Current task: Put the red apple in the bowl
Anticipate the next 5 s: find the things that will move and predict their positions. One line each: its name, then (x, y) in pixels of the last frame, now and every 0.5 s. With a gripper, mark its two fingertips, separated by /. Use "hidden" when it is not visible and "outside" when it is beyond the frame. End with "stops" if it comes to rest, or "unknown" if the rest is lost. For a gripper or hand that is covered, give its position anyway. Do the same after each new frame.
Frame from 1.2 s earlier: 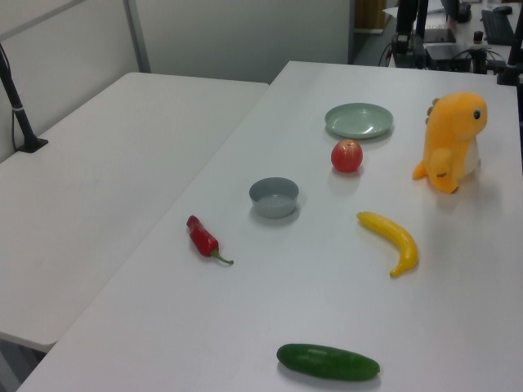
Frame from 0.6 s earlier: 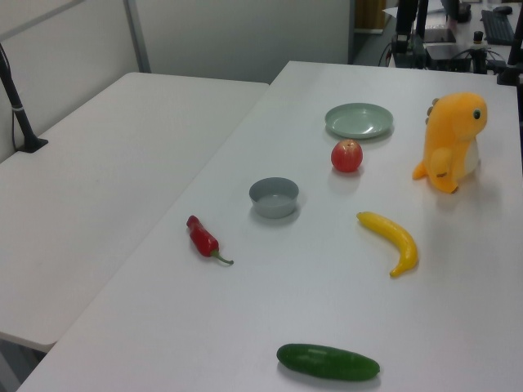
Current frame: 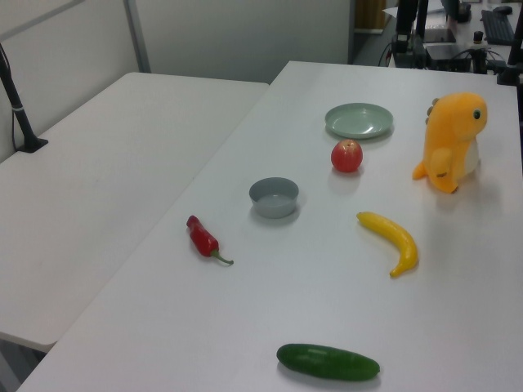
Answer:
red apple: (346, 156) (346, 156) (346, 156) (346, 156) (346, 156) (346, 156) (346, 156) (346, 157) (347, 158) (348, 157) (347, 141)
gripper: (404, 39)/(400, 52) (404, 39)/(400, 52) (404, 40)/(400, 53) (402, 34)/(396, 47) (384, 44)/(380, 57) (372, 81)/(369, 96) (363, 115)/(360, 131) (350, 136)/(346, 153) (346, 147)/(342, 166) (347, 149)/(345, 166) (345, 137)/(342, 154)

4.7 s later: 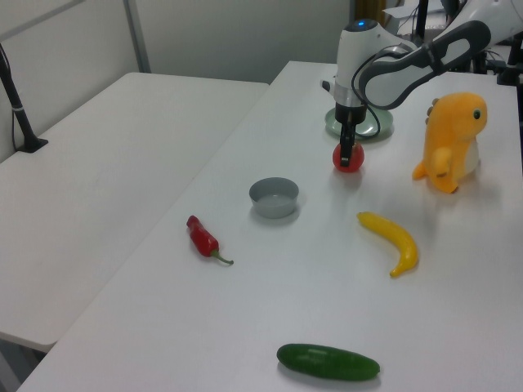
red apple: (348, 157) (346, 127) (364, 77) (348, 87) (298, 126) (279, 159) (272, 182) (271, 183) (272, 194) stops
gripper: (347, 148)/(345, 165) (344, 119)/(341, 136) (364, 67)/(360, 81) (350, 79)/(345, 93) (300, 118)/(289, 131) (282, 151)/(271, 166) (273, 173)/(263, 188) (272, 172)/(262, 189) (272, 168)/(261, 186) (277, 150)/(265, 167) (346, 76)/(333, 90)

